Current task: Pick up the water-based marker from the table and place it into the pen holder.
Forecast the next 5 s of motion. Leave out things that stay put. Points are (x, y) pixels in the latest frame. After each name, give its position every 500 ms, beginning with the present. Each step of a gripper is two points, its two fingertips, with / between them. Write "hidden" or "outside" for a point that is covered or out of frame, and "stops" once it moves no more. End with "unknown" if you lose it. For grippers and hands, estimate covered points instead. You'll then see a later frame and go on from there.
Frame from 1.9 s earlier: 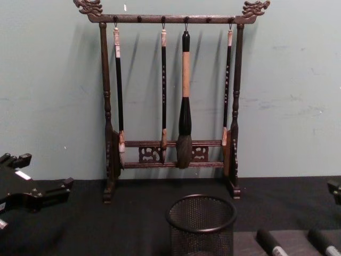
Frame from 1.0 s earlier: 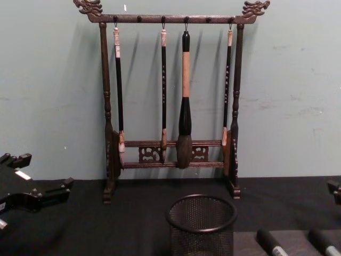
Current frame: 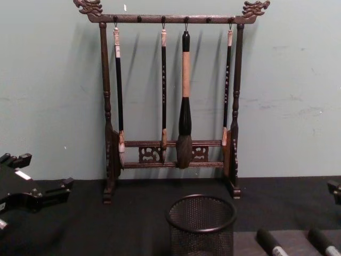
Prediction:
gray marker with black cap: (340, 255) (340, 255) (340, 255) (340, 255) (340, 255) (340, 255) (340, 255) (340, 255) (340, 255) (340, 246) (332, 194)
robot's right gripper: (333, 185)/outside (331, 185)/outside (318, 190)/outside (314, 209)/outside (318, 240)/outside outside outside outside outside (334, 255)/outside (326, 191)/(334, 189)

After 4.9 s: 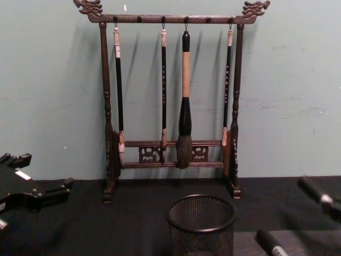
gray marker with black cap: (336, 208) (314, 139) (255, 123) (210, 130) (186, 155) (178, 177) (179, 184) (188, 209) (190, 219) stops
robot's right gripper: (328, 205)/(336, 203) (307, 137)/(315, 135) (247, 112)/(254, 110) (199, 119)/(206, 118) (176, 151)/(183, 148) (170, 171)/(177, 168) (171, 179)/(178, 176) (167, 179)/(181, 174) (156, 183)/(189, 170) (158, 175)/(193, 163) (192, 139)/(228, 130)

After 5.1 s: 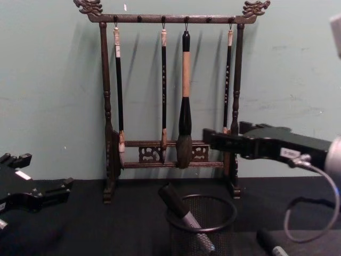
gray marker with black cap: (286, 255) (286, 255) (286, 255) (286, 255) (286, 255) (286, 255) (286, 255) (286, 255) (285, 255) (287, 244) (290, 224)
robot's right gripper: (204, 136)/(239, 127) (254, 161)/(289, 150) (269, 215)/(304, 200) (272, 255)/(306, 236) outside/(304, 248) outside/(300, 244) outside/(298, 248) outside/(298, 248) outside/(291, 252) outside/(285, 255) (279, 246)/(286, 242)

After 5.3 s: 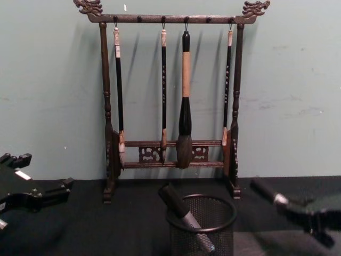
gray marker with black cap: (292, 212) (283, 168) (264, 137) (230, 127) (204, 145) (186, 169) (185, 176) (187, 185) (189, 215) (189, 217) (190, 218)
robot's right gripper: (282, 210)/(289, 207) (281, 152)/(288, 149) (257, 127)/(264, 125) (222, 122)/(229, 120) (193, 138)/(200, 136) (179, 163)/(186, 161) (179, 173)/(186, 170) (179, 173)/(186, 171) (168, 175)/(193, 167) (164, 177)/(198, 166) (176, 154)/(210, 145)

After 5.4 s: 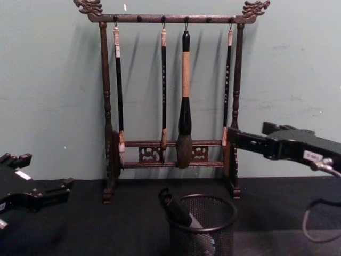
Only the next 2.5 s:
robot's right gripper: (226, 134)/(260, 127) (269, 163)/(305, 151) (274, 192)/(311, 178) stops

